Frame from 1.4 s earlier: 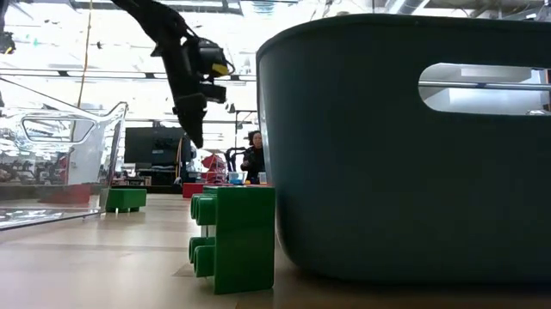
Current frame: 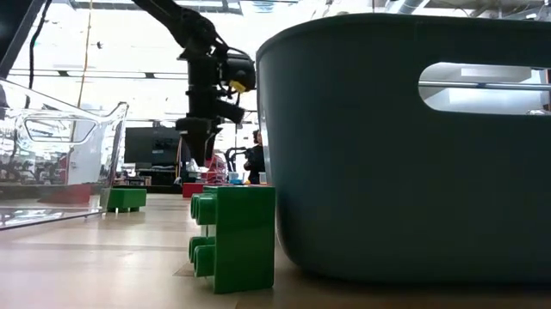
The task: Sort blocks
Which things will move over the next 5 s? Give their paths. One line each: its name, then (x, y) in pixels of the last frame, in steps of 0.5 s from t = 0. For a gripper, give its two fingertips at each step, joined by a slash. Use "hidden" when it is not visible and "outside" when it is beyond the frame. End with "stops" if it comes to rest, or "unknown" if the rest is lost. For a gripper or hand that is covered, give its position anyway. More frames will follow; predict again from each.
red toy block: (197, 191) (197, 191) (195, 191) (195, 191) (192, 192) (202, 173) (221, 142) hidden hidden hidden (372, 12)
robot's left gripper: (208, 162)/(200, 168) (219, 174)/(213, 184) (204, 187)/(197, 195) (203, 186)/(190, 191) (194, 190)/(172, 193) (187, 195)/(178, 198) (208, 153)/(204, 159) (291, 92)/(292, 95) (346, 82)/(349, 85) (372, 30)/(374, 25) (376, 6)/(377, 0)
robot's right gripper: outside (378, 0)/(387, 9) outside/(388, 9) outside/(388, 9) outside/(388, 9) (383, 1)/(391, 10) outside/(399, 8) (384, 4)/(394, 14) outside/(404, 1) (400, 17)/(406, 20) (376, 44)/(381, 44)

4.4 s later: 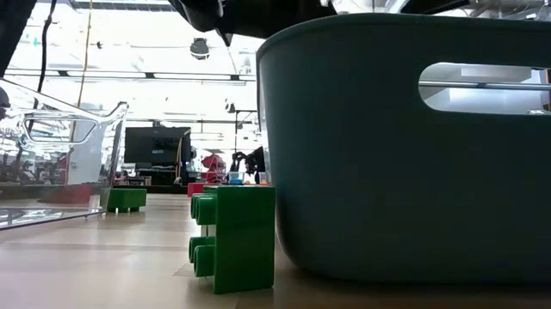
red toy block: hidden (372, 12) hidden hidden (361, 11) (363, 17) hidden hidden hidden hidden hidden
robot's left gripper: (369, 39)/(372, 36) (376, 7)/(377, 2) (377, 4)/outside (376, 14)/(376, 8) (361, 29)/(362, 21) (299, 66)/(299, 62) (281, 96)/(280, 94) (279, 88)/(279, 85) (273, 95)/(272, 93) (271, 97)/(269, 96) (262, 102)/(261, 103)
robot's right gripper: (401, 15)/(408, 18) (380, 40)/(385, 41) (365, 33)/(368, 37) (362, 27)/(365, 31) (363, 36)/(364, 38) (378, 54)/(380, 56) (422, 126)/(429, 125) (446, 169)/(453, 167) (440, 182)/(454, 178) (417, 141)/(432, 139) (366, 89)/(378, 95)

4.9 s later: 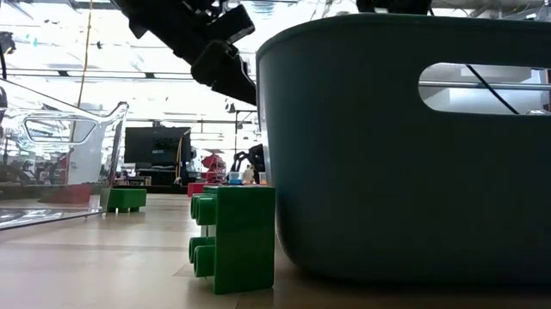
robot's left gripper: (267, 103)/(266, 105) (233, 86)/(232, 86) (199, 84)/(196, 84) (195, 80)/(192, 78) (196, 78)/(194, 76) (193, 82)/(191, 81) (197, 76)/(195, 75) (196, 78)/(193, 78) (195, 79)/(192, 79) (193, 82)/(190, 80) (193, 78)/(191, 75)
robot's right gripper: (378, 97)/(391, 101) (333, 83)/(343, 91) (349, 112)/(351, 116) (454, 136)/(434, 137) (375, 153)/(372, 152) (316, 167)/(323, 165) (315, 187)/(322, 184) (322, 200)/(329, 197) (327, 206)/(329, 203) (338, 141)/(338, 143) (346, 88)/(343, 98)

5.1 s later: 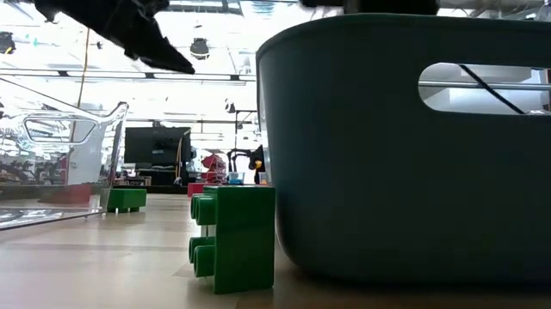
green toy block: (233, 239) (233, 239) (233, 239) (233, 239) (233, 239) (233, 239) (235, 237) (236, 228) (154, 98) (3, 26) hidden
robot's left gripper: (194, 73)/(192, 68) (198, 47)/(191, 34) (194, 39)/(178, 8) (172, 68)/(152, 26) (198, 118)/(182, 24) (222, 184)/(219, 148) (234, 234)/(235, 248) (240, 232)/(238, 241) (174, 78)/(159, 58) outside outside
robot's right gripper: (345, 108)/(342, 118) (346, 112)/(345, 135) (350, 41)/(359, 43) (367, 14)/(384, 18) (372, 2)/(387, 8) outside/(387, 3) stops

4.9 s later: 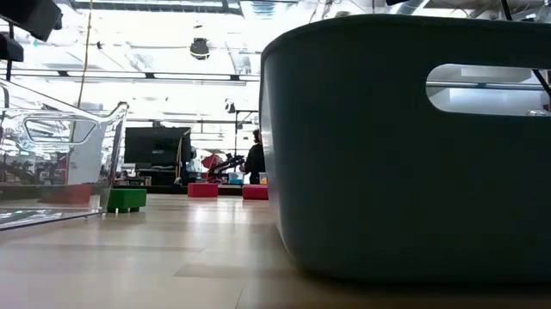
robot's left gripper: outside (17, 72)/outside (147, 106)/(141, 104) (151, 116)/(114, 109) (139, 145)/(115, 142) (178, 140)/(178, 135) (158, 163)/(178, 153) (142, 166)/(173, 156) (123, 207)/(156, 205) (125, 207)/(143, 202) (132, 208)/(138, 206)
robot's right gripper: outside/(386, 3) outside/(386, 3) outside/(386, 5) (375, 1)/(388, 7) (374, 3)/(388, 9) (372, 12)/(386, 17) (370, 18)/(384, 20) (382, 24)/(397, 25) (389, 32)/(402, 29) stops

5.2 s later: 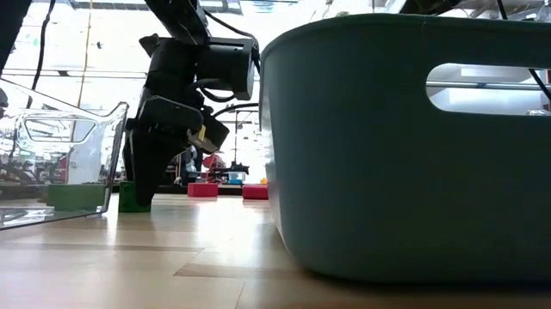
green toy block: (134, 197) (144, 180) (171, 98) (79, 15) hidden hidden (40, 203) stops
robot's left gripper: (130, 207)/(136, 206) (139, 202)/(141, 201) (191, 98)/(194, 88) (48, 40)/(35, 26) outside outside (102, 74)/(94, 67) (87, 131)/(81, 131) (94, 159)/(72, 162) (107, 168)/(65, 170) (89, 184)/(38, 184)

